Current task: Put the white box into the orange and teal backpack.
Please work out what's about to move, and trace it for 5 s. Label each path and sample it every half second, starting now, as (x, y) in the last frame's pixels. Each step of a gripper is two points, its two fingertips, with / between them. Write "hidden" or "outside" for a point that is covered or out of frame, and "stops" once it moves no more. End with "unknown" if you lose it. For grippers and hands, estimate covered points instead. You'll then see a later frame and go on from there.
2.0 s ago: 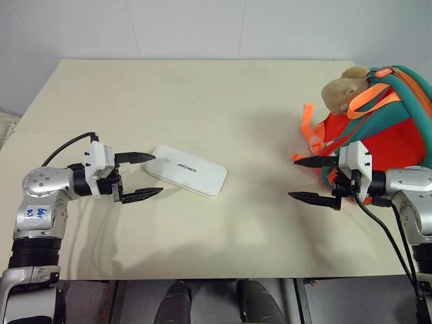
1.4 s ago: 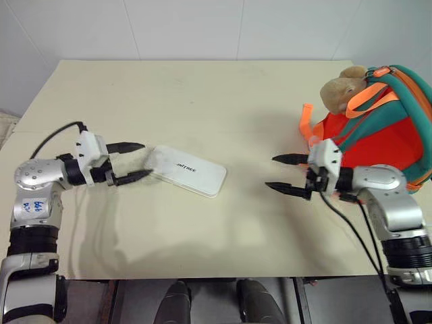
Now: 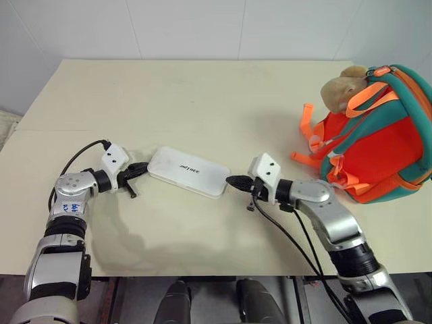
white box: (189, 172) (190, 175) (191, 177) (192, 180) (193, 180) (196, 179) (203, 179) (210, 182) stops
left gripper: (149, 163)/(149, 168) (153, 177)/(153, 181) (156, 191)/(157, 194) (162, 208)/(164, 210) (141, 198)/(142, 200) (152, 178)/(153, 182) (162, 180)/(163, 184) (167, 187)/(169, 193) (161, 187)/(166, 199) (155, 183)/(164, 198) (170, 185)/(179, 191)
right gripper: (227, 178)/(225, 180) (230, 182)/(229, 185) (234, 187)/(232, 189) (238, 190)/(237, 192) (236, 190)/(236, 193) (236, 193)/(235, 196) (245, 190)/(244, 193) (253, 188)/(252, 193) (258, 185)/(256, 198) (266, 179)/(259, 200) (255, 187)/(244, 201)

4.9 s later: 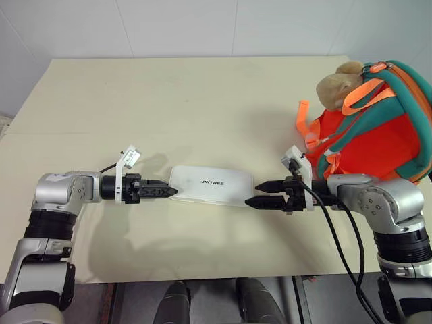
white box: (211, 186) (211, 186) (212, 185) (212, 184) (209, 184) (208, 197) (206, 185) (200, 180) (204, 186) (198, 182) (175, 177)
orange and teal backpack: (375, 134) (375, 134) (378, 135) (383, 138) (379, 135) (376, 134) (380, 136) (381, 136) (383, 136) (377, 130) (359, 123)
tan plush keychain: (339, 87) (337, 87) (341, 89) (348, 90) (342, 88) (339, 87) (344, 89) (345, 90) (347, 89) (344, 83) (322, 77)
left gripper: (169, 185)/(179, 192) (170, 184)/(180, 190) (176, 182)/(187, 186) (186, 181)/(198, 184) (185, 181)/(195, 181) (181, 203)/(191, 204) (181, 196)/(191, 196) (176, 195)/(186, 196) (180, 201)/(190, 204) (176, 199)/(185, 201) (158, 195)/(165, 197)
right gripper: (254, 188)/(244, 202) (256, 185)/(244, 198) (255, 185)/(243, 198) (254, 184)/(242, 198) (255, 188)/(248, 205) (255, 188)/(249, 205) (277, 168)/(265, 184) (350, 163)/(319, 170) (353, 140)/(329, 139) (342, 126)/(328, 123) (309, 121)/(298, 115)

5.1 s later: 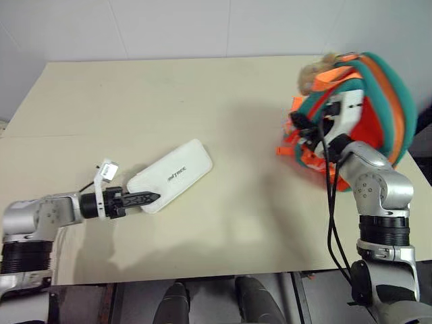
white box: (170, 176) (157, 172) (147, 149) (158, 127) (167, 105) (173, 111) (175, 126) (197, 124) hidden hidden hidden
orange and teal backpack: (355, 122) (270, 128) (277, 140) (275, 144) (275, 150) (275, 152) (275, 149) (279, 148) (278, 149) stops
tan plush keychain: (317, 76) (219, 117) (244, 142) (235, 143) (236, 151) (238, 156) (237, 151) (236, 148) (230, 148) (224, 148) (221, 149)
left gripper: (153, 194)/(161, 196) (141, 192)/(148, 193) (132, 182)/(137, 180) (133, 164)/(139, 163) (137, 143)/(144, 143) (140, 138)/(149, 145) (144, 122)/(153, 145) (169, 110)/(172, 134) (200, 114)/(195, 137) (231, 117)/(219, 141) (214, 114)/(204, 143)
right gripper: (302, 120)/(291, 113) (248, 159)/(240, 163) (275, 175)/(269, 178) (265, 180)/(259, 184) (266, 187)/(260, 192) (268, 188)/(262, 193) (268, 188)/(262, 192) (266, 188)/(260, 192) (261, 189)/(255, 193) (257, 190)/(250, 194) (255, 191)/(249, 195)

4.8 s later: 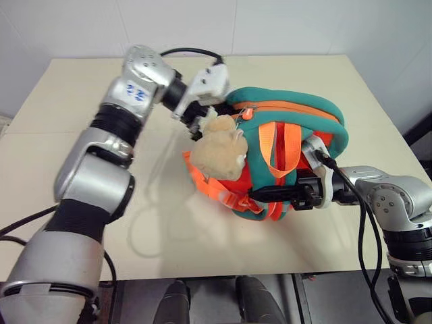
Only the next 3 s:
tan plush keychain: (219, 149) (223, 149) (222, 151) (221, 153) (204, 159) (196, 160) (187, 162)
left gripper: (238, 113)/(224, 140) (180, 115)/(173, 147) (196, 123)/(195, 153) (213, 132)/(217, 160) (202, 141)/(207, 168) (195, 145)/(201, 172) (188, 148)/(194, 176)
right gripper: (255, 190)/(248, 194) (256, 191)/(249, 195) (255, 191)/(248, 195) (254, 191)/(247, 195) (255, 189)/(248, 193) (258, 181)/(250, 185) (261, 174)/(251, 178)

